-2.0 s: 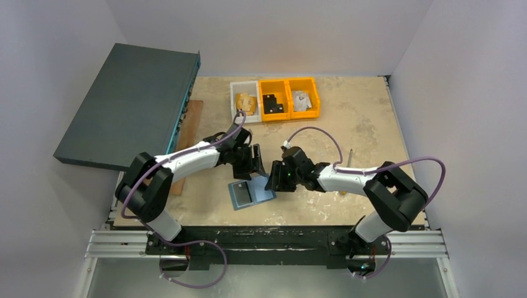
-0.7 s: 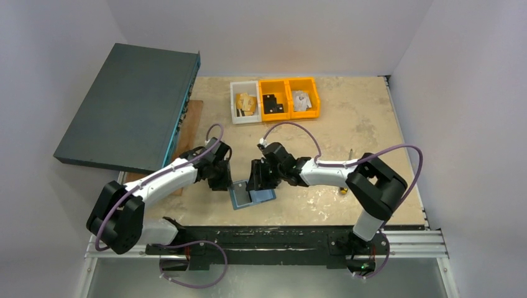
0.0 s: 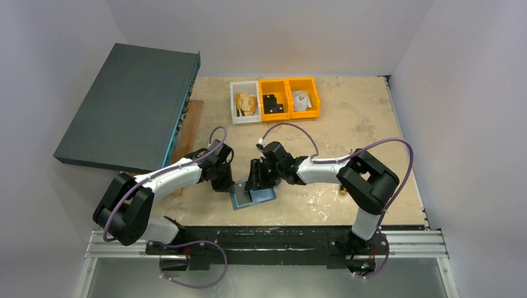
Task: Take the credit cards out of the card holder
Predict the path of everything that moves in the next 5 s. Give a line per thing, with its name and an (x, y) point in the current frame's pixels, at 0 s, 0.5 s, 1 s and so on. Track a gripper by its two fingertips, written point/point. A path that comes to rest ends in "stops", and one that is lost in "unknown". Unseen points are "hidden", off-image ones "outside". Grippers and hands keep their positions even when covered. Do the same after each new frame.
black credit card: (242, 193) (244, 193) (247, 192) (248, 191) (251, 190) (253, 190) (256, 189) (259, 188) (262, 187) (266, 184) (267, 176)
robot's left gripper: (234, 191)/(234, 191) (237, 191)/(237, 191) (241, 189)/(241, 189) (241, 189)/(241, 189) (241, 189)/(241, 189) (241, 189)/(241, 189) (241, 189)/(241, 189) (241, 189)/(241, 189) (241, 189)/(241, 189) (240, 189)/(240, 189) (237, 178)/(246, 177)
robot's right gripper: (246, 188)/(251, 188) (245, 188)/(250, 189) (251, 188)/(255, 189) (254, 190)/(255, 190) (255, 190)/(255, 190) (261, 188)/(261, 188) (257, 186)/(260, 188) (258, 188)/(258, 188) (266, 185)/(266, 185) (269, 182)/(269, 182) (270, 175)/(270, 175)

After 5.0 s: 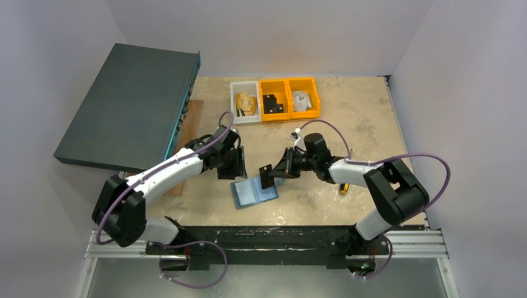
black credit card: (267, 176) (271, 142) (276, 104) stops
robot's left gripper: (236, 178)/(246, 177) (224, 174)/(243, 173) (225, 173)/(244, 172) (226, 173)/(244, 172) (226, 173)/(245, 172) (226, 173)/(245, 172) (223, 185)/(241, 182) (227, 193)/(244, 191) (230, 193)/(246, 191) (235, 192)/(250, 189) (240, 185)/(254, 182)
robot's right gripper: (270, 174)/(270, 174) (275, 135)/(275, 135) (279, 100)/(279, 100) (275, 97)/(276, 98) (270, 91)/(279, 98) (274, 78)/(287, 87) (269, 118)/(285, 123) (274, 168)/(290, 170) (277, 178)/(286, 178) (279, 182)/(281, 182) (279, 183)/(280, 183)

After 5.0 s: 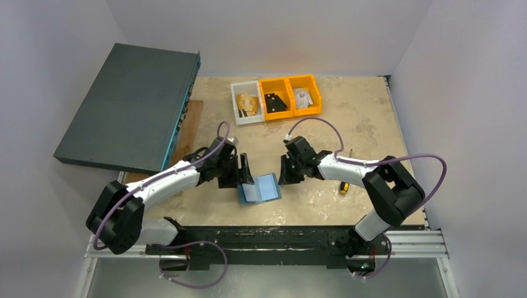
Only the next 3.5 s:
robot's left gripper: (239, 186)/(253, 183) (250, 181)/(264, 178) (260, 182)/(274, 178) (259, 183)/(274, 177) (256, 181)/(272, 177) (252, 178)/(267, 174) (248, 173)/(260, 171) (231, 159)/(253, 157)
robot's right gripper: (279, 183)/(280, 183) (277, 184)/(278, 184) (274, 181)/(275, 181) (274, 180)/(277, 180) (274, 179)/(277, 179) (274, 179)/(275, 179) (271, 176)/(273, 176) (262, 156)/(279, 157)

